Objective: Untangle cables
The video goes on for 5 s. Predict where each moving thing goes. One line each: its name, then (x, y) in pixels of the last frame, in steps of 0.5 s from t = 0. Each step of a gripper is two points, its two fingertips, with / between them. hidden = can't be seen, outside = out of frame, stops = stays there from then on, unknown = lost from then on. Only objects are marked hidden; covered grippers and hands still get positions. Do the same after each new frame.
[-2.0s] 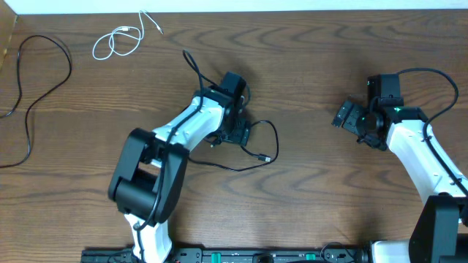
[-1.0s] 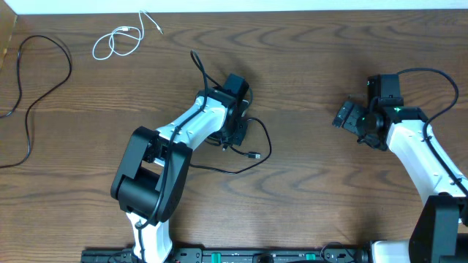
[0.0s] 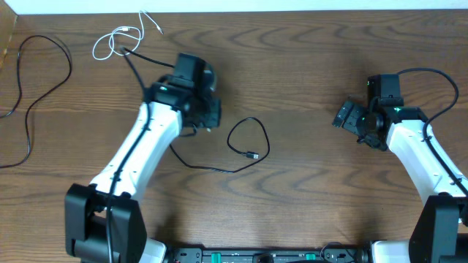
short black USB cable: (224, 148) (223, 150) (223, 151) (223, 151) (222, 150) (204, 141) (157, 131) (135, 137) (112, 141) (105, 143) (105, 142)
robot's left gripper: (213, 117)/(214, 118) (222, 148)/(229, 149) (219, 138)/(239, 142) (220, 140)/(233, 143) (223, 140)/(224, 140) (203, 128)/(205, 128) (133, 104)/(134, 103) (77, 117)/(78, 116) (40, 128)/(40, 127) (68, 117)/(69, 116) (105, 108)/(117, 98)

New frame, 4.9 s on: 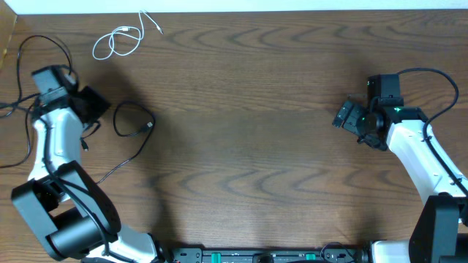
short black USB cable: (105, 143) (103, 139) (100, 136) (92, 136) (92, 136) (92, 136) (92, 136) (92, 135) (91, 133) stops
robot's left gripper: (93, 111)/(105, 100) (114, 125)/(128, 116) (112, 120)/(113, 120) (86, 120)/(87, 119) (69, 136)/(81, 123) (75, 136)/(83, 128) (77, 138)/(84, 130) (81, 131)/(82, 130) (85, 116)/(85, 115) (89, 97)/(89, 96) (101, 108)/(109, 99)

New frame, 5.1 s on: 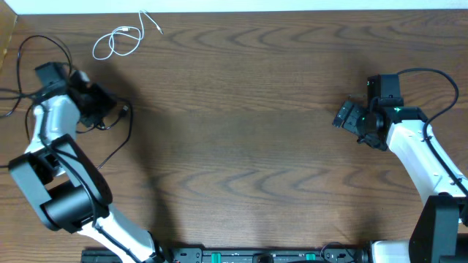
short black USB cable: (91, 131) (91, 131) (91, 130) (90, 129) (84, 127) (80, 125) stops
robot's left gripper: (109, 107)/(118, 98) (135, 119)/(136, 118) (127, 135)/(128, 134) (122, 128)/(123, 127) (111, 117)/(112, 116) (112, 88)/(125, 75) (129, 113)/(151, 103) (132, 141)/(162, 129) stops
robot's right gripper: (340, 119)/(371, 136) (340, 119)/(371, 136) (340, 119)/(371, 136) (340, 119)/(371, 136) (340, 119)/(371, 136) (340, 119)/(371, 136) (318, 126)/(345, 143) (336, 148)/(372, 158) (353, 175)/(391, 178) (354, 187)/(394, 195) (362, 157)/(406, 159)

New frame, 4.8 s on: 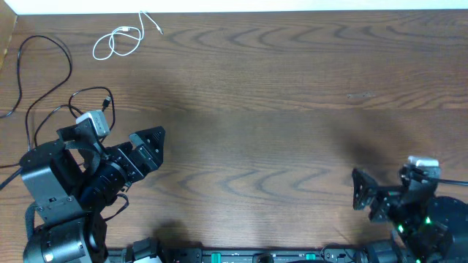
robot's left gripper: (132, 142)/(162, 129) (132, 142)/(162, 129) (132, 142)/(162, 129) (132, 142)/(162, 129) (132, 142)/(162, 129) (132, 142)/(162, 129) (132, 142)/(162, 129) (132, 142)/(162, 129) (133, 142)/(164, 129) (138, 142)/(169, 131) (164, 141)/(202, 149)
robot's right gripper: (355, 170)/(398, 170) (367, 149)/(414, 150) (361, 143)/(407, 142) (353, 146)/(396, 144) (351, 148)/(393, 145) (347, 149)/(388, 145) (351, 148)/(393, 146) stops

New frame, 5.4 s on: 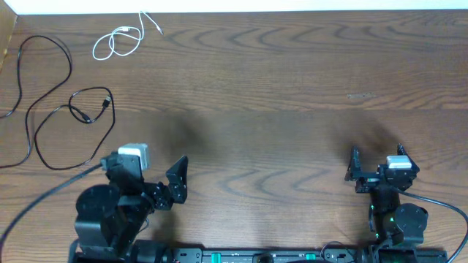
robot's left gripper: (146, 153)/(186, 158) (140, 148)/(179, 152) (141, 144)/(180, 149) (143, 142)/(181, 147) (139, 147)/(176, 148) stops

